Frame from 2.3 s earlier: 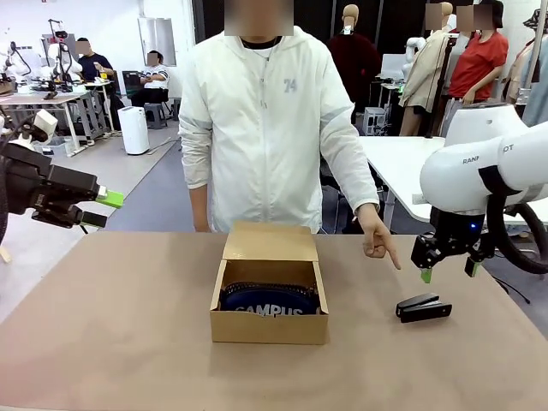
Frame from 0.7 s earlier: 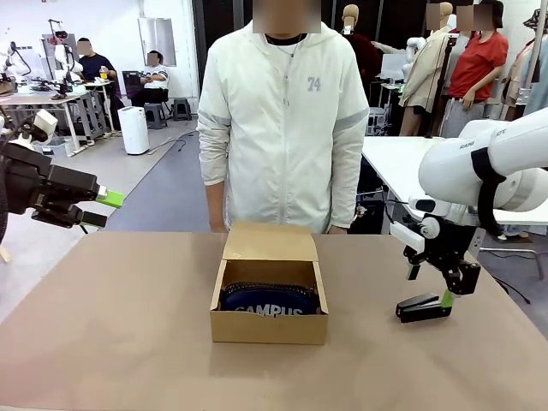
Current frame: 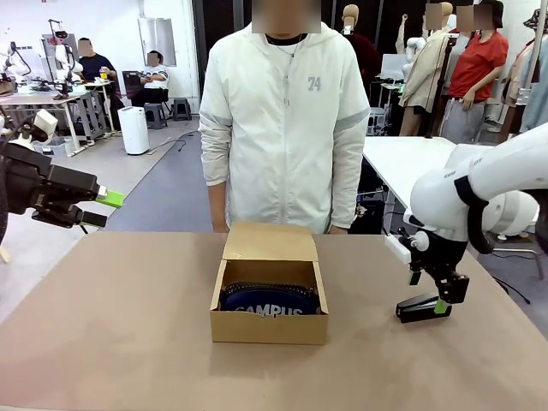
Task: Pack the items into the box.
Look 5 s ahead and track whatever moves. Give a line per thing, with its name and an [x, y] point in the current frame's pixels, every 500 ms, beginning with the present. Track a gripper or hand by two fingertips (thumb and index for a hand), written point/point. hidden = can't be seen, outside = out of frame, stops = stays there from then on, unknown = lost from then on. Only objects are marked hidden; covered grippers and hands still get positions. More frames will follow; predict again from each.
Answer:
black stapler: [423, 308] [423, 308] [423, 308] [424, 307] [442, 288] [474, 256] [459, 263] [312, 229] [250, 241] [253, 248] [260, 270]
robot's right gripper: [414, 284]/[438, 310] [410, 294]/[429, 320] [415, 299]/[430, 323] [421, 305]/[428, 317] [429, 299]/[436, 311] [467, 258]/[475, 268] [451, 264]/[459, 273] [319, 233]/[318, 241] [254, 244]/[252, 251] [257, 244]/[254, 252] [267, 272]/[263, 281]

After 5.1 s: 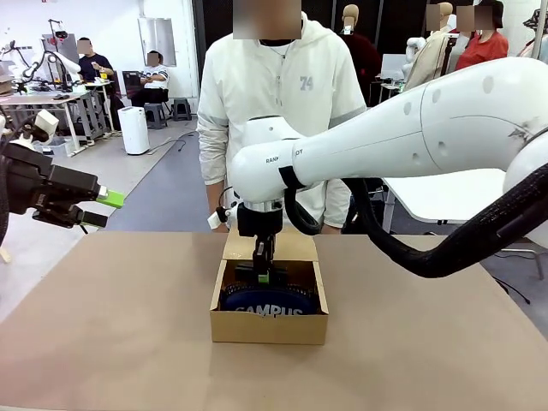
hand on the left: [230, 240]/[224, 251] [230, 239]/[224, 250] [230, 239]/[224, 250] [230, 239]/[224, 250] [230, 239]/[224, 250] [230, 239]/[225, 250] [230, 240]/[225, 251] [230, 236]/[226, 247] [236, 192]/[231, 203] [246, 122]/[238, 134] [259, 238]/[244, 253]
hand on the right: [319, 240]/[324, 251] [318, 240]/[322, 251] [315, 240]/[320, 251] [314, 240]/[319, 251] [315, 240]/[320, 251] [316, 240]/[321, 251] [318, 241]/[323, 252] [318, 236]/[323, 247] [311, 190]/[318, 202] [301, 118]/[310, 131] [268, 238]/[282, 256]
robot's right gripper: [268, 275]/[264, 284] [272, 268]/[264, 285] [271, 259]/[261, 280] [287, 247]/[274, 260] [362, 221]/[348, 202] [416, 235]/[414, 200] [410, 229]/[405, 196] stops

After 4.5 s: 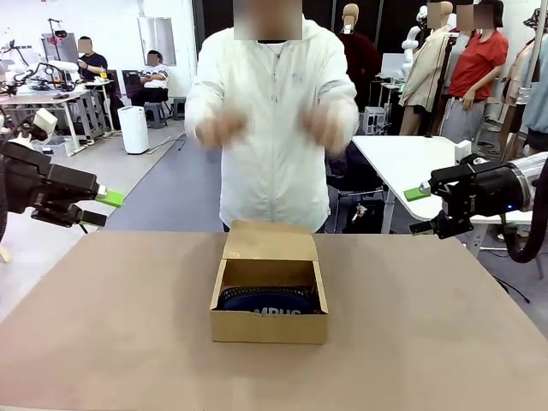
hand on the left: [246, 122]/[238, 134] [259, 238]/[244, 253] [257, 236]/[244, 251] [256, 215]/[246, 229] [238, 227]/[231, 239] [230, 238]/[225, 249] stops
hand on the right: [301, 118]/[310, 131] [268, 238]/[282, 256] [267, 234]/[281, 253] [265, 203]/[275, 223] [313, 229]/[318, 241] [326, 241]/[331, 251] stops
robot's left gripper: [121, 201]/[105, 219] [121, 201]/[105, 219] [127, 206]/[108, 224] [168, 239]/[146, 259] [181, 232]/[163, 255] [184, 228]/[170, 251] [201, 237]/[193, 260] [223, 226]/[221, 248] [233, 235]/[234, 257] [238, 235]/[239, 254] [241, 237]/[241, 252]
robot's right gripper: [411, 231]/[406, 198] [411, 231]/[406, 198] [397, 233]/[385, 204] [358, 241]/[338, 222] [354, 247]/[336, 227] [345, 253]/[329, 232] [323, 254]/[312, 230] [308, 252]/[303, 225] [305, 250]/[301, 222] [303, 249]/[299, 223] [301, 247]/[298, 226]

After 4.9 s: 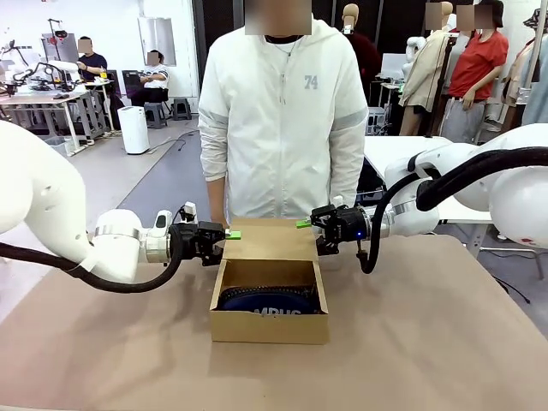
cardboard box with hinged lid: [270, 283] [270, 283] [270, 273] [270, 264] [270, 264] [270, 267] [270, 273] [270, 285] [270, 295] [270, 300] [270, 301]
robot's left gripper: [241, 237]/[241, 252] [241, 236]/[242, 250] [243, 232]/[243, 242] [240, 227]/[240, 236] [239, 227]/[238, 236] [241, 229]/[241, 235] [239, 236]/[238, 234] [243, 249]/[242, 241] [236, 259]/[236, 245] [205, 292]/[208, 272] [195, 267]/[193, 248]
robot's right gripper: [301, 247]/[298, 226] [300, 247]/[298, 227] [300, 242]/[298, 228] [306, 225]/[304, 216] [306, 228]/[305, 218] [303, 229]/[302, 222] [304, 229]/[304, 232] [304, 236]/[304, 246] [313, 238]/[316, 256] [344, 244]/[346, 261] [329, 235]/[327, 250]

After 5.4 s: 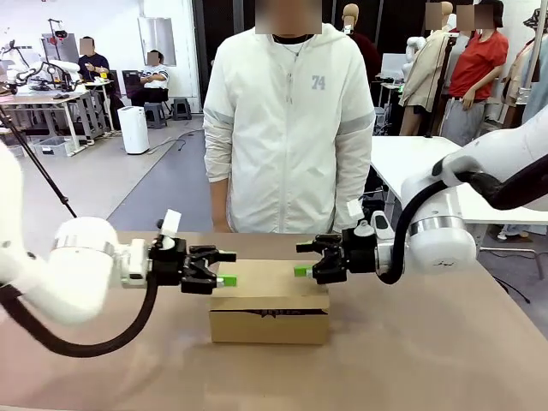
hand on the left: [234, 240]/[228, 251] [237, 240]/[232, 252] [244, 239]/[239, 250] [246, 237]/[241, 248] [245, 233]/[239, 241] [245, 211]/[240, 218] [247, 258]/[238, 269] [246, 297]/[235, 310] stops
hand on the right: [330, 245]/[334, 255] [335, 245]/[339, 255] [339, 245]/[343, 255] [329, 241]/[333, 252] [313, 234]/[318, 244] [298, 219]/[304, 225] [285, 264]/[291, 275] [283, 297]/[286, 314] [285, 295]/[290, 313] [285, 294]/[294, 312] [284, 292]/[299, 312]
robot's left gripper: [238, 280]/[237, 258] [243, 298]/[243, 275] [243, 295]/[243, 273] [220, 253]/[220, 244] [144, 233]/[151, 252] [122, 237]/[129, 262] stops
robot's right gripper: [297, 251]/[295, 272] [297, 272]/[298, 297] [298, 270]/[298, 293] [321, 246]/[321, 247] [402, 255]/[406, 234] [440, 247]/[449, 224] [435, 251]/[444, 227] stops

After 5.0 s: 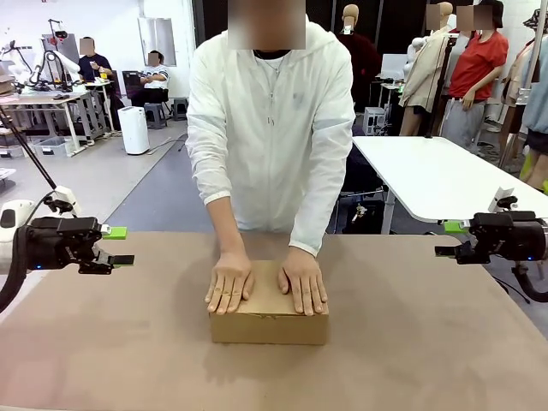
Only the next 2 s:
hand on the left: [246, 299]/[231, 312] [249, 283]/[236, 301] [252, 217]/[249, 234] [217, 237]/[212, 247] [210, 245]/[204, 254]
hand on the right: [284, 292]/[299, 312] [289, 283]/[300, 301] [289, 222]/[295, 241] [310, 245]/[314, 254] [309, 245]/[314, 255]

